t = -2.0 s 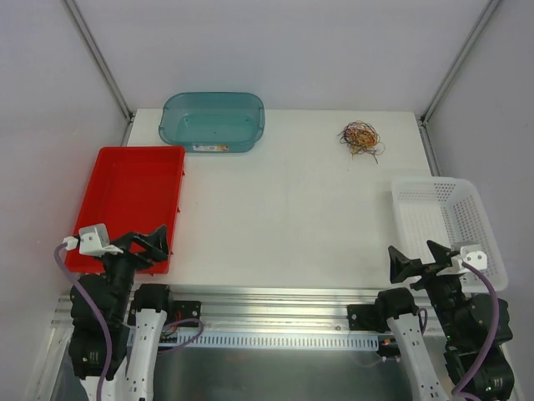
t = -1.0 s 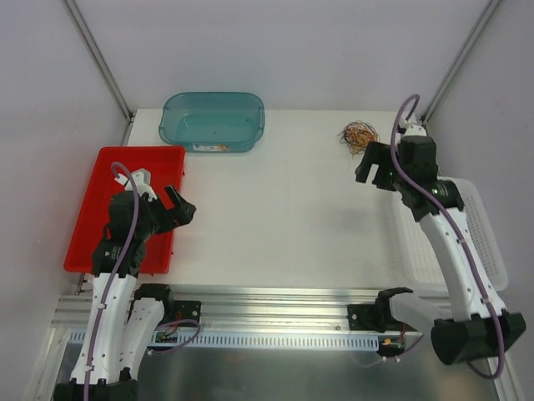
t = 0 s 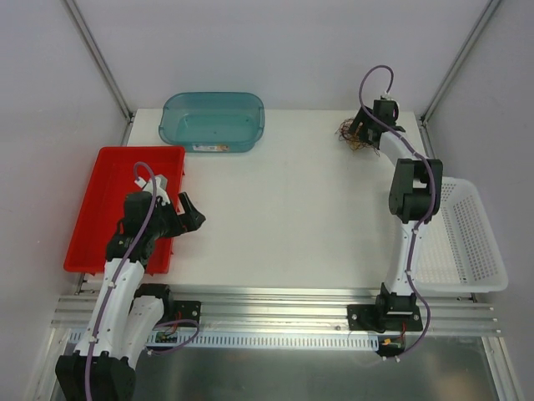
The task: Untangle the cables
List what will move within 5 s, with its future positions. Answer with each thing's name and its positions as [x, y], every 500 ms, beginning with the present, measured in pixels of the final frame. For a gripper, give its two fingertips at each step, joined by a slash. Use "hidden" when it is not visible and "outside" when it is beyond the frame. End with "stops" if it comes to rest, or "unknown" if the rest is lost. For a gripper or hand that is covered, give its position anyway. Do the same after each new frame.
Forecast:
tangled bundle of thin cables: [357, 134] [352, 134] [306, 184] [278, 231] [276, 241] [277, 242] [275, 247] [273, 246] [265, 244] [260, 243] [259, 244]
thin yellow cable: [357, 136] [352, 132] [308, 186] [279, 232] [278, 242] [278, 243] [275, 249] [274, 248] [267, 245] [262, 244] [261, 244]
thin yellow cable: [357, 135] [352, 131] [307, 184] [278, 230] [277, 241] [277, 241] [275, 247] [273, 246] [266, 243] [261, 242] [260, 243]
robot's left gripper: [178, 223]/[203, 216] [178, 223]/[204, 216] [185, 219]/[209, 214] [218, 235]/[238, 234] [240, 251]/[265, 247] [246, 247]/[268, 242] [261, 249]/[264, 248] [259, 247]/[260, 246] [249, 243]/[250, 242] [243, 242]/[244, 242] [244, 242]/[245, 242]
robot's right gripper: [351, 132]/[369, 141] [353, 149]/[353, 149] [306, 191]/[306, 191] [275, 254]/[289, 244] [294, 240]/[309, 234] [293, 240]/[307, 236] [286, 248]/[294, 244] [287, 247]/[291, 245] [298, 238]/[298, 238] [288, 252]/[299, 246] [273, 259]/[279, 253]

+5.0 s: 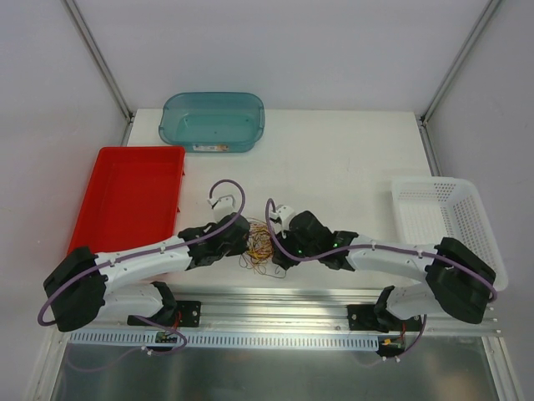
tangled bundle of thin cables: [259, 244] [255, 240] [247, 233] [246, 231] [248, 230] [249, 230] [249, 230] [248, 231] [248, 233] [249, 239] [290, 222]
thin yellow cable: [261, 245] [256, 240] [247, 234] [246, 232] [248, 232] [248, 231] [249, 231] [248, 231] [247, 234] [246, 241] [295, 225]
thin yellow cable: [260, 243] [255, 239] [244, 234] [242, 232] [243, 230] [244, 230] [244, 230] [244, 231] [244, 233] [244, 239] [294, 223]
robot's left gripper: [244, 243]/[245, 242] [239, 240]/[240, 240] [227, 235]/[228, 235] [221, 232]/[222, 231] [216, 228]/[225, 226] [220, 230]/[242, 225] [229, 226]/[246, 220] [237, 220]/[241, 218] [236, 225]/[237, 225] [237, 225]/[237, 225] [208, 184]/[209, 184]
robot's right gripper: [273, 260]/[280, 253] [287, 245]/[287, 245] [363, 198]/[363, 198] [415, 180]/[415, 180] [384, 186]/[384, 186] [332, 226]/[355, 222] [290, 233]/[309, 225] [273, 234]/[291, 226] [262, 227]/[279, 219] [247, 233]/[260, 229] [305, 222]/[306, 222]

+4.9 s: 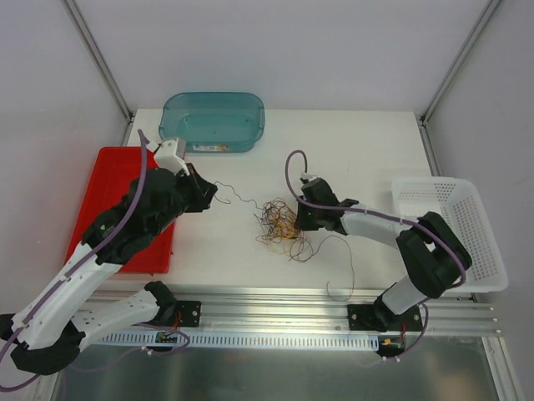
tangled bundle of thin cables: [284, 225] [332, 205] [354, 191] [318, 223] [311, 227] [308, 228] [306, 227] [328, 218] [351, 199] [335, 204] [309, 229]
thin yellow cable: [289, 228] [339, 207] [363, 193] [326, 224] [318, 228] [315, 229] [314, 229] [336, 218] [360, 198] [340, 202] [314, 228]
thin yellow cable: [287, 226] [337, 204] [362, 190] [323, 222] [316, 226] [312, 227] [311, 227] [333, 216] [358, 196] [338, 200] [309, 227]
robot's left gripper: [215, 186]/[216, 186] [166, 190]/[167, 190] [167, 203]/[168, 203] [208, 239]/[214, 239] [231, 233]/[253, 237] [273, 235]/[286, 243] [277, 236]/[278, 237] [234, 216]/[235, 216] [164, 198]/[165, 198] [190, 215]/[192, 214] [231, 227]/[253, 227]
robot's right gripper: [296, 226]/[296, 226] [359, 204]/[359, 204] [382, 186]/[382, 186] [338, 216]/[338, 216] [330, 218]/[330, 218] [323, 220]/[323, 220] [326, 220]/[326, 220] [358, 213]/[358, 213] [372, 195]/[372, 195] [349, 200]/[349, 200] [320, 220]/[335, 219]

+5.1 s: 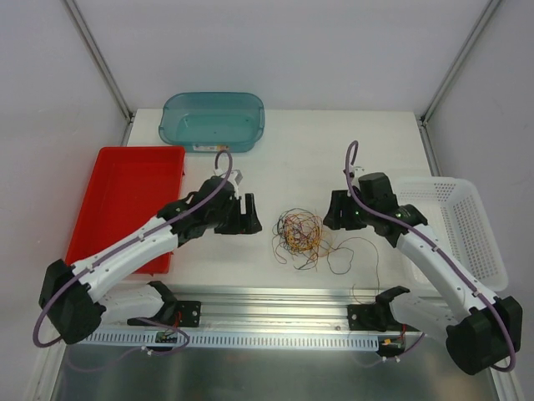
tangled bundle of thin cables: [302, 236] [302, 236] [302, 236] [301, 235] [299, 236] [297, 236] [292, 234] [270, 221] [253, 219] [241, 224] [240, 224]
thin yellow cable: [306, 236] [306, 236] [306, 236] [305, 235] [303, 235] [301, 236] [297, 232] [304, 200] [345, 155] [375, 136] [360, 164]
thin yellow cable: [301, 234] [301, 234] [301, 234] [300, 233] [298, 234] [295, 235] [291, 231] [268, 218] [251, 215] [239, 221] [237, 221]
robot's left gripper: [239, 227]/[261, 227] [273, 214]/[294, 215] [283, 224]/[292, 224] [286, 225]/[288, 225] [284, 228]/[285, 228] [280, 229]/[282, 230] [276, 228]/[278, 228] [243, 209]/[244, 209] [220, 220]/[221, 220] [207, 221]/[208, 221] [198, 210]/[225, 208]
robot's right gripper: [325, 222]/[339, 220] [333, 229]/[348, 231] [329, 238]/[344, 240] [326, 233]/[338, 234] [324, 225]/[333, 226] [317, 227]/[326, 228] [321, 227]/[321, 227] [364, 162]/[364, 162] [403, 116]/[403, 116] [442, 86]/[442, 86] [375, 153]/[375, 153]

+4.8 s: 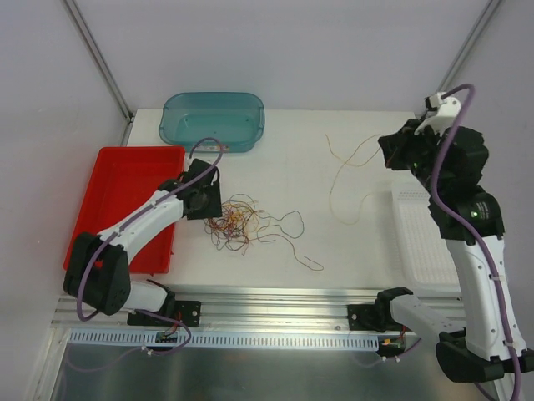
thin yellow cable: [352, 169] [376, 155] [400, 168] [423, 214] [432, 234] stops
thin yellow cable: [237, 221] [238, 221] [239, 221] [239, 221] [239, 221] [239, 221] [239, 221] [239, 220] [247, 217] [260, 213] [257, 222]
robot's left gripper: [203, 216]/[218, 215] [191, 212]/[221, 213] [186, 221]/[215, 224] [188, 220]/[217, 224] [189, 221]/[218, 225] [190, 222]/[219, 226] [197, 221]/[225, 218] [201, 220]/[229, 215] [207, 223]/[231, 217] [219, 224]/[227, 222] [216, 225]/[222, 223]
robot's right gripper: [383, 138]/[383, 138] [389, 140]/[389, 140] [494, 121]/[494, 121] [498, 183]/[499, 184] [443, 181]/[466, 204] [317, 201]/[338, 199] [273, 216]/[285, 210] [266, 210]/[266, 210] [274, 207]/[274, 207] [306, 188]/[306, 188] [399, 146]/[399, 146]

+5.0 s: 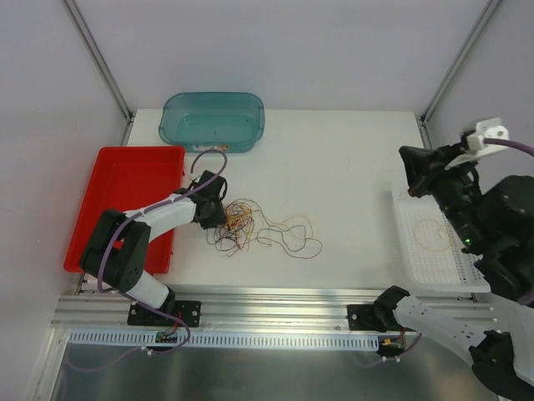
thin yellow cable: [256, 223] [256, 223] [256, 223] [256, 223] [258, 222] [267, 223] [275, 222] [305, 198] [368, 173] [383, 164] [341, 185]
robot's left gripper: [216, 225]/[222, 223] [211, 225]/[224, 222] [210, 224]/[235, 219] [211, 234]/[236, 229] [208, 233]/[234, 228] [210, 227]/[235, 222] [216, 226]/[238, 220] [220, 226]/[227, 224] [217, 225]/[224, 224] [210, 221]/[231, 217] [213, 211]/[239, 207]
robot's right gripper: [400, 146]/[400, 146] [310, 199]/[321, 192] [277, 221]/[290, 212] [259, 220]/[269, 216] [267, 219]/[267, 219] [282, 207]/[282, 207] [288, 213]/[288, 213] [335, 182]/[335, 182] [409, 162]/[409, 162] [408, 158]/[408, 158] [364, 172]/[364, 172]

